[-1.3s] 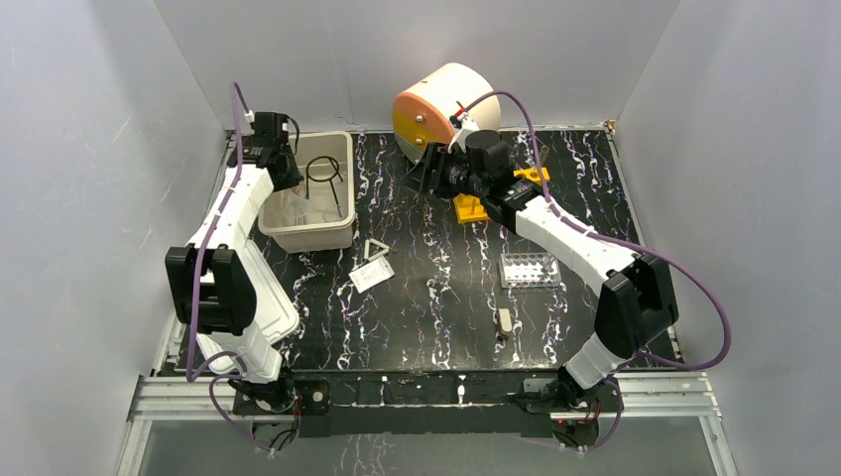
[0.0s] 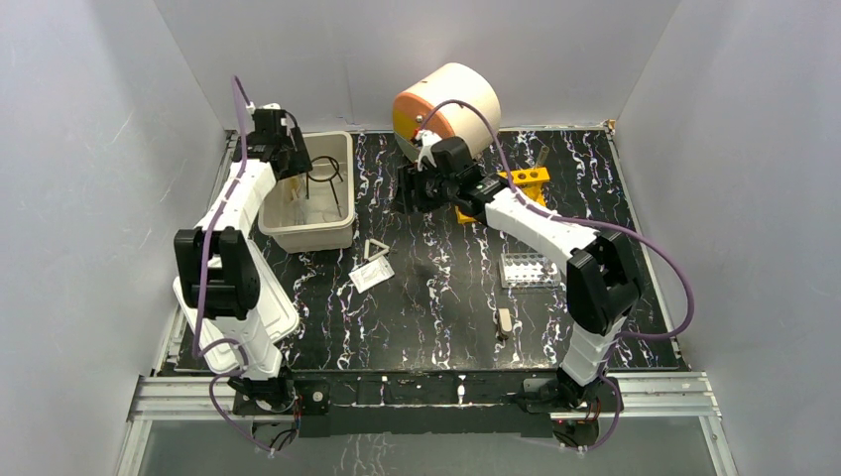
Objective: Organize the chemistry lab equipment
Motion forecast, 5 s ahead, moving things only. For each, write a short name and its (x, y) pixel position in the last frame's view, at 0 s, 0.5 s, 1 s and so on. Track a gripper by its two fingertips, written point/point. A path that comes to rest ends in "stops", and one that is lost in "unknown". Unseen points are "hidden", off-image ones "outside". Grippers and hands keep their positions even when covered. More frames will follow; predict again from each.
small clear bag with white label: (372, 274) (372, 274) (372, 274) (369, 276) (379, 276) (414, 262) (426, 249) (424, 247) (419, 246) (381, 223) (321, 188)
robot's left gripper: (276, 175)/(302, 168) (299, 172)/(325, 159) (308, 188)/(332, 174) (306, 200)/(330, 185) (318, 205)/(342, 190) (363, 203)/(385, 195) (391, 213)/(410, 214) (422, 236)/(430, 244) (425, 243)/(425, 244) (404, 222)/(405, 223) (311, 164)/(312, 164)
robot's right gripper: (391, 207)/(410, 202) (375, 248)/(393, 239) (381, 265)/(394, 260) (378, 266)/(382, 264) (390, 266)/(390, 266) (423, 241)/(423, 241) (437, 233)/(437, 233) (433, 233)/(433, 233) (430, 226)/(430, 226) (428, 211)/(440, 207) (434, 205)/(451, 202)

